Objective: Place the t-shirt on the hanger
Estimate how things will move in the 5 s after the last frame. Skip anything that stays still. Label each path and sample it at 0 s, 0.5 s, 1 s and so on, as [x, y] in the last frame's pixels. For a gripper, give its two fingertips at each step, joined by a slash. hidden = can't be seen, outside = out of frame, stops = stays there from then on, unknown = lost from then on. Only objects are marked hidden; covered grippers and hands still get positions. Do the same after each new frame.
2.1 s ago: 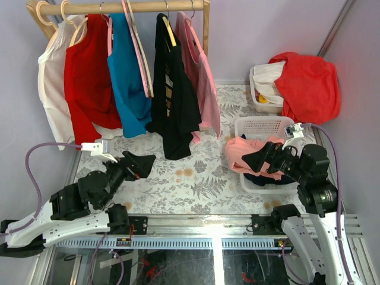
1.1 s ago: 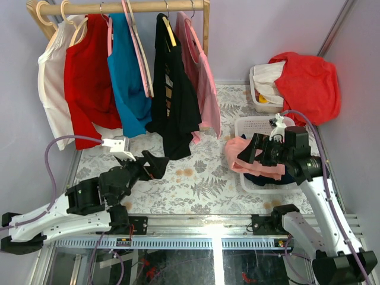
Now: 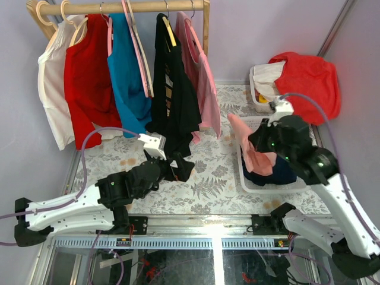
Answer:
salmon pink t-shirt: [254, 148] [236, 134] [237, 139] [238, 141] [232, 146] [215, 155] [212, 153] [212, 151] [214, 149] [216, 148] [218, 146]
left gripper: [194, 164]/[176, 153] [220, 165]/[201, 153] [233, 157]/[219, 147] [226, 143]/[223, 141] [212, 133]/[209, 130] [192, 124]/[189, 122] [190, 119]/[187, 118] [195, 115]/[192, 113] [195, 109]/[192, 107] stops
right gripper: [248, 137]/[251, 140] [252, 120]/[254, 122] [249, 125]/[251, 128] [251, 132]/[253, 134] [244, 136]/[247, 139] [235, 156]/[249, 165] [231, 177]/[246, 182] [226, 188]/[241, 190] [221, 186]/[237, 189] [220, 176]/[236, 184] [216, 175]/[227, 180]

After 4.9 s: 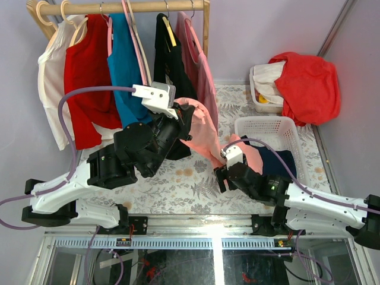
salmon pink t-shirt: [218, 146] [218, 145] [216, 146] [207, 153] [212, 160] [207, 174] [210, 185] [203, 185] [200, 184] [204, 177] [211, 167]
left gripper: [195, 107]/[192, 106] [195, 107]/[193, 106] [193, 109]/[190, 107] [181, 116]/[178, 115] [160, 129]/[157, 128] [158, 142]/[152, 140] [175, 149]/[155, 138] [205, 162]/[193, 147] [208, 158]/[204, 146] [212, 144]/[210, 141] [208, 130]/[205, 127]
right gripper: [216, 175]/[228, 180] [218, 173]/[225, 176] [226, 173]/[228, 174] [238, 168]/[240, 170] [248, 163]/[249, 165] [242, 169]/[244, 171] [225, 159]/[227, 161] [210, 155]/[212, 158] [209, 156]/[210, 158] [217, 155]/[224, 152] [230, 161]/[248, 146]

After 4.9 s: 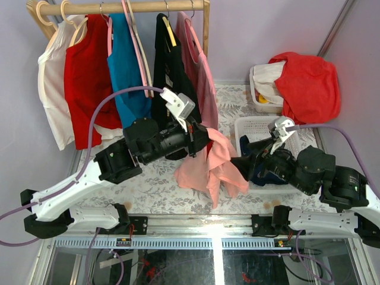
salmon pink t-shirt: [211, 168] [209, 160] [213, 159] [215, 156] [204, 162] [190, 180] [194, 184] [198, 186] [202, 188] [202, 186] [201, 179]
left gripper: [208, 131]/[206, 128] [202, 119]/[199, 117] [194, 118]/[192, 116] [176, 122]/[173, 120] [163, 127]/[160, 125] [161, 141]/[157, 138] [175, 155]/[165, 142] [192, 171]/[179, 156] [207, 186]/[193, 169] [205, 172]/[203, 169] [207, 150]/[205, 148]
right gripper: [230, 160]/[248, 145] [230, 168]/[246, 157] [235, 168]/[239, 165] [247, 153]/[250, 154] [235, 164]/[238, 165] [211, 204]/[213, 205] [212, 196]/[215, 198] [212, 183]/[214, 186] [211, 174]/[213, 176] [212, 176]/[217, 179] [219, 179]/[229, 183]

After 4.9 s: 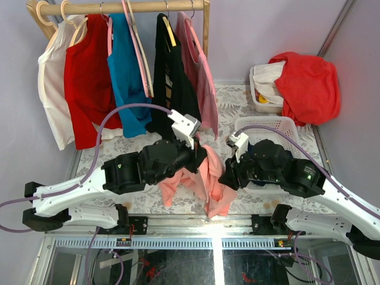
salmon pink t-shirt: [201, 180] [201, 177] [203, 158] [217, 156] [202, 181] [186, 166] [170, 152] [171, 170] [181, 193] [176, 184] [170, 175]
left gripper: [207, 152]/[204, 149] [208, 146]/[206, 144] [196, 126]/[193, 124] [189, 108]/[187, 105] [173, 145]/[171, 143] [160, 126]/[157, 123] [146, 106]/[143, 102] [166, 119]/[163, 116] [168, 152]/[165, 150] [160, 141]/[157, 139] [151, 129]/[149, 127]
right gripper: [218, 180]/[229, 185] [223, 173]/[228, 176] [242, 157]/[245, 160] [249, 153]/[252, 155] [220, 188]/[222, 190] [209, 181]/[211, 183] [197, 174]/[200, 176] [197, 187]/[200, 188] [200, 196]/[202, 198] [199, 183]/[206, 187] [198, 169]/[209, 176]

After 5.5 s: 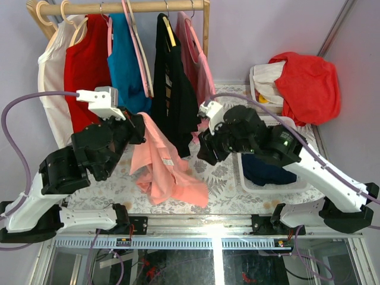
beige plastic hanger: [140, 49] [140, 49] [141, 47] [142, 45] [139, 42] [147, 43] [157, 44] [177, 58] [210, 96] [245, 145] [247, 154]
left gripper: [143, 118]/[140, 115] [129, 122]/[126, 120] [130, 124]/[127, 122] [133, 123]/[130, 121] [134, 123]/[131, 121] [133, 123]/[130, 121] [133, 123]/[130, 121] [140, 122]/[137, 120] [157, 119]/[154, 117] [181, 115]/[178, 113] [179, 106]/[176, 105]
right gripper: [197, 156]/[213, 164] [166, 95]/[177, 110] [147, 67]/[155, 79] [147, 63]/[153, 66] [152, 67]/[155, 67] [159, 68]/[162, 69] [171, 71]/[174, 72] [198, 89]/[200, 91] [240, 131]/[242, 133] [285, 182]/[287, 184] [290, 189]/[293, 191]

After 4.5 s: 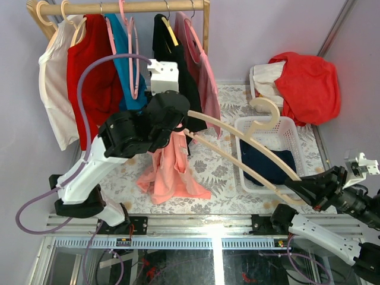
salmon pink t-shirt: [172, 169] [171, 165] [170, 161] [171, 159] [176, 155] [178, 152] [179, 151] [178, 149] [188, 147] [186, 147] [186, 150]
beige plastic hanger: [245, 145] [247, 154] [248, 163] [235, 158] [238, 148] [243, 144] [241, 149] [244, 152] [252, 149] [249, 149] [249, 150]
left gripper: [181, 115]/[178, 113] [179, 106]/[176, 105] [176, 98]/[173, 97] [177, 97]/[174, 96] [179, 97]/[176, 96] [180, 97]/[177, 96] [183, 96]/[180, 94] [187, 95]/[185, 93] [184, 93]/[182, 91] [173, 97]/[170, 93] [173, 99]/[166, 90]
right gripper: [285, 182]/[287, 184] [290, 189]/[293, 191] [295, 195]/[297, 198] [276, 187]/[279, 190] [276, 178]/[278, 181] [280, 174]/[282, 176] [279, 180]/[282, 182] [280, 184]/[282, 187] [291, 189]/[293, 192] stops

